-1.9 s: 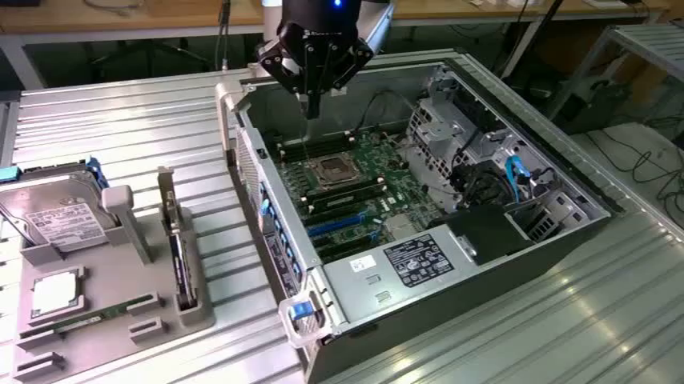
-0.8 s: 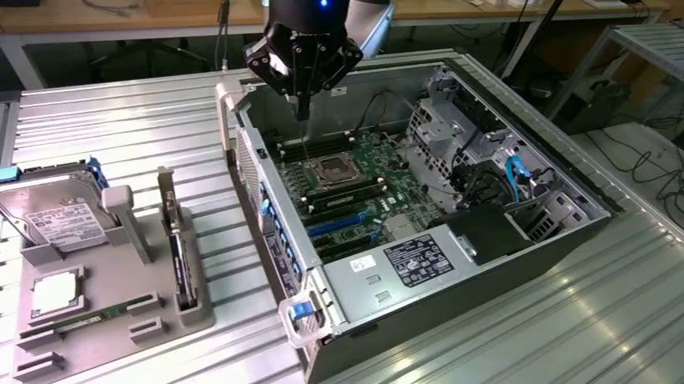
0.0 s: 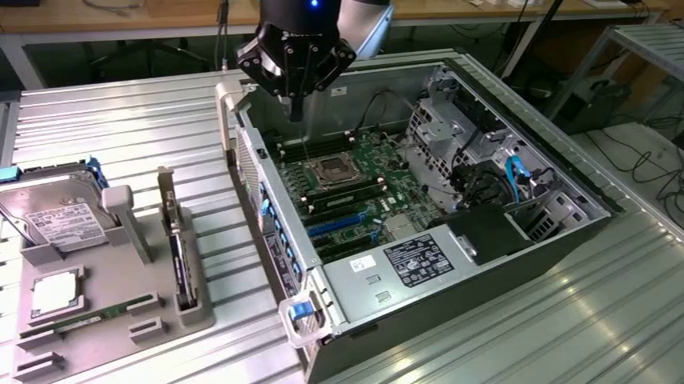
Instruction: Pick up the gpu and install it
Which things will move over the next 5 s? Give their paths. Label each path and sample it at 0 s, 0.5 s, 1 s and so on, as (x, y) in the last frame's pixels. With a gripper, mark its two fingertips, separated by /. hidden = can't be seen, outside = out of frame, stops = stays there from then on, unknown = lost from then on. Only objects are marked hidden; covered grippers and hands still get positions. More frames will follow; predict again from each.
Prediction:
gripper: (295, 117)/(295, 117) (291, 118)/(290, 118) (288, 118)/(288, 118) (286, 118)/(286, 118) (284, 119)/(283, 119) (282, 119)/(281, 119) (279, 119)/(279, 120) (277, 120)/(276, 120) (274, 120)/(274, 120) stops

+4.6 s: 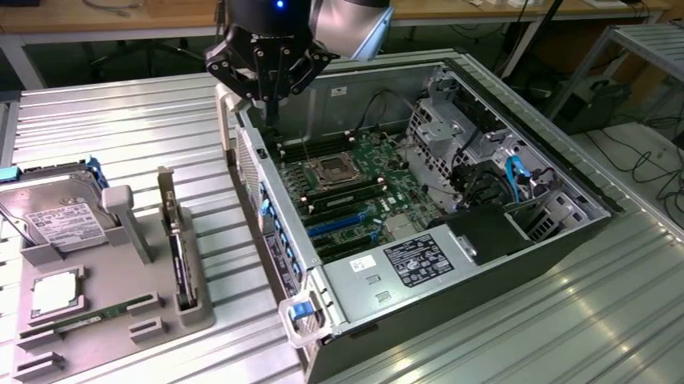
gripper: (271, 121)/(271, 121) (269, 121)/(269, 121) (266, 122)/(266, 122) (264, 122)/(263, 122) (262, 123)/(261, 123) (259, 123)/(259, 123) (257, 124)/(257, 124) (255, 124)/(255, 124) stops

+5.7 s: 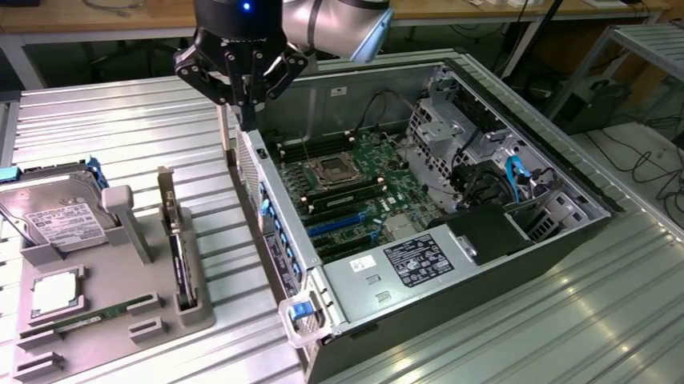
gripper: (249, 126)/(249, 126) (247, 127)/(247, 127) (245, 128)/(245, 128) (243, 128)/(243, 128) (241, 129)/(241, 129) (240, 130)/(239, 130) (237, 131)/(237, 131) (235, 131)/(234, 132) (233, 132)/(232, 132) stops

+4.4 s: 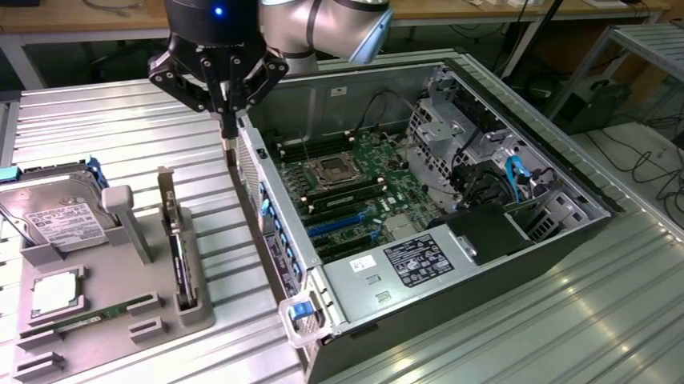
gripper: (231, 133)/(231, 133) (229, 134)/(228, 134) (226, 135)/(226, 135) (223, 139)/(222, 139) (217, 144)/(216, 144) (212, 149)/(212, 149) (204, 154)/(204, 154) (188, 158)/(187, 158) (171, 163)/(170, 163) (149, 169)/(148, 169) (136, 173)/(135, 173)

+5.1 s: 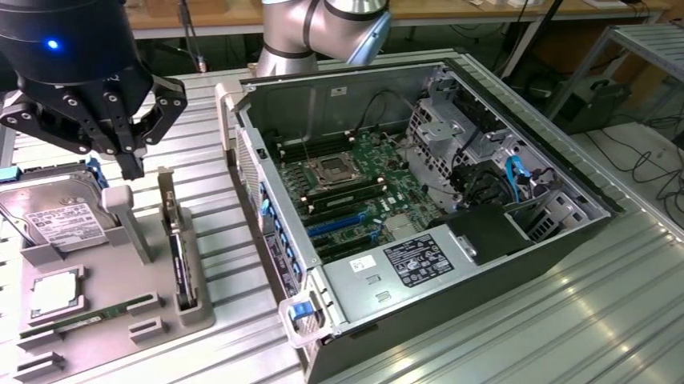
gripper: (136, 173)/(135, 173) (136, 173)/(135, 173) (136, 173)/(135, 173) (142, 173)/(129, 175) (156, 172)/(115, 179) (164, 176)/(115, 186) (166, 180)/(117, 191) (169, 182)/(121, 193) (172, 188)/(124, 198) (174, 195)/(128, 205) (176, 201)/(132, 211)

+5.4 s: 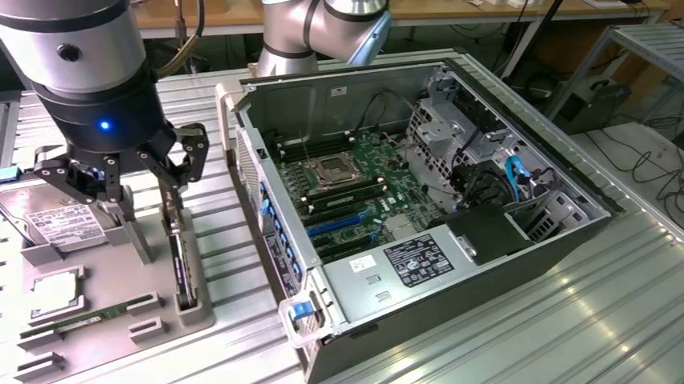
gripper: (178, 207)/(134, 217) (179, 212)/(136, 222) (181, 216)/(138, 226) (182, 222)/(141, 232) (184, 229)/(143, 239) (187, 236)/(147, 246) (188, 237)/(148, 247) (189, 237)/(148, 247) (194, 236)/(143, 249) (194, 239)/(143, 251) (197, 243)/(147, 254)

